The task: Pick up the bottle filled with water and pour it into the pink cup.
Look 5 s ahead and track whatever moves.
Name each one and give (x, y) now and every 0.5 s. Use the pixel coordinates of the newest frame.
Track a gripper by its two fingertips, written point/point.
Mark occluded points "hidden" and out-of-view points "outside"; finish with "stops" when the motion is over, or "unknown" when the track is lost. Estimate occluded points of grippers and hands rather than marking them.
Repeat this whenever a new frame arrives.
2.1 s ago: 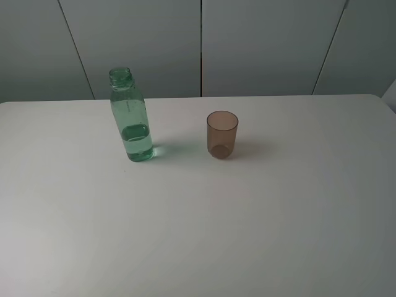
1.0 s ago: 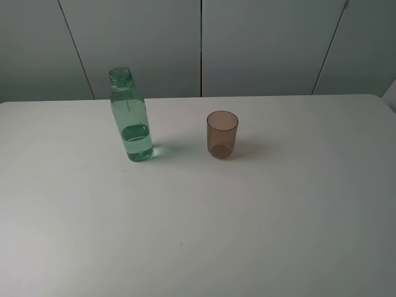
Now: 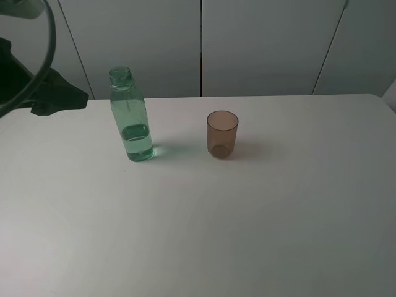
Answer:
black gripper: (87, 101)/(75, 94) (89, 128)/(50, 114) (103, 138)/(67, 115) (114, 140)/(79, 119) (125, 142)/(90, 122) (134, 142)/(100, 124) (142, 136)/(109, 120) (149, 134)/(115, 119) (155, 131)/(119, 117) (159, 127)/(123, 114) (161, 127)/(125, 115)

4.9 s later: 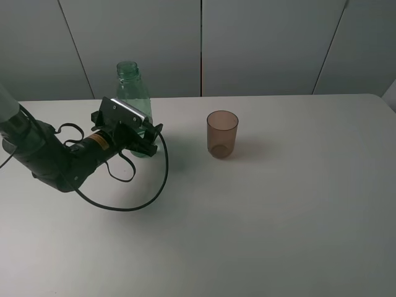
green transparent bottle: (136, 110) (138, 110) (146, 98) (173, 53) (188, 61) (187, 70) (190, 75) (194, 81) (195, 82) stops
black gripper: (161, 127)/(125, 114) (160, 126)/(127, 115) (165, 114)/(135, 101) (189, 70)/(163, 49) (199, 74)/(183, 48) (191, 83)/(189, 53) (192, 88)/(193, 57) (194, 92)/(198, 62) (194, 93)/(201, 63) (194, 91)/(202, 60) (194, 90)/(203, 60)

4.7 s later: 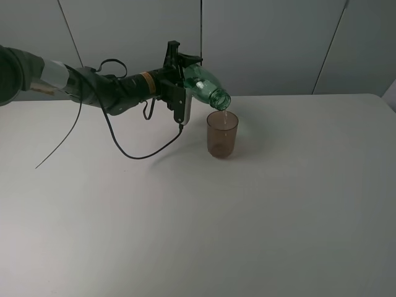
green transparent bottle: (197, 80) (197, 80) (198, 80) (198, 79) (199, 76) (200, 78) (201, 77) (202, 74) (204, 72) stops
black gripper: (194, 90)/(202, 59) (194, 90)/(203, 60) (194, 90)/(204, 61) (194, 89)/(204, 60) (194, 84)/(206, 55) (193, 85)/(207, 58) (193, 82)/(209, 56) (193, 78)/(211, 53) (195, 74)/(213, 50) (195, 75)/(216, 53) (196, 70)/(218, 50)

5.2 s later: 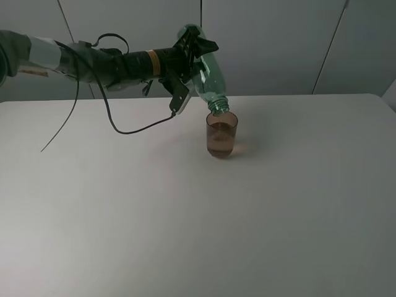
green transparent bottle: (205, 69) (206, 65) (203, 74) (145, 46) (95, 51) (101, 76) (112, 85) (115, 90) (115, 92) (112, 92) (112, 94)
black gripper: (196, 67)/(218, 48) (197, 63)/(219, 44) (197, 80)/(211, 52) (159, 59)/(139, 41) (120, 67)/(85, 63) (124, 89)/(91, 87) (133, 98)/(101, 94) (135, 102)/(104, 99) (136, 105)/(104, 101) (139, 107)/(99, 102) (138, 110)/(95, 104)

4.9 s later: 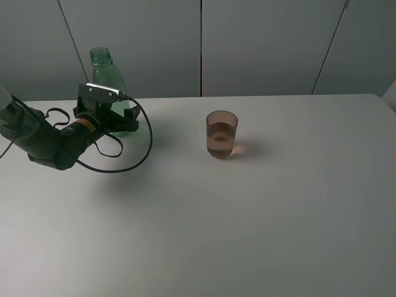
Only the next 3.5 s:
black gripper: (139, 109)/(97, 103) (132, 116)/(90, 109) (110, 105)/(70, 91) (79, 99)/(45, 82) (25, 110)/(9, 100) outside outside outside

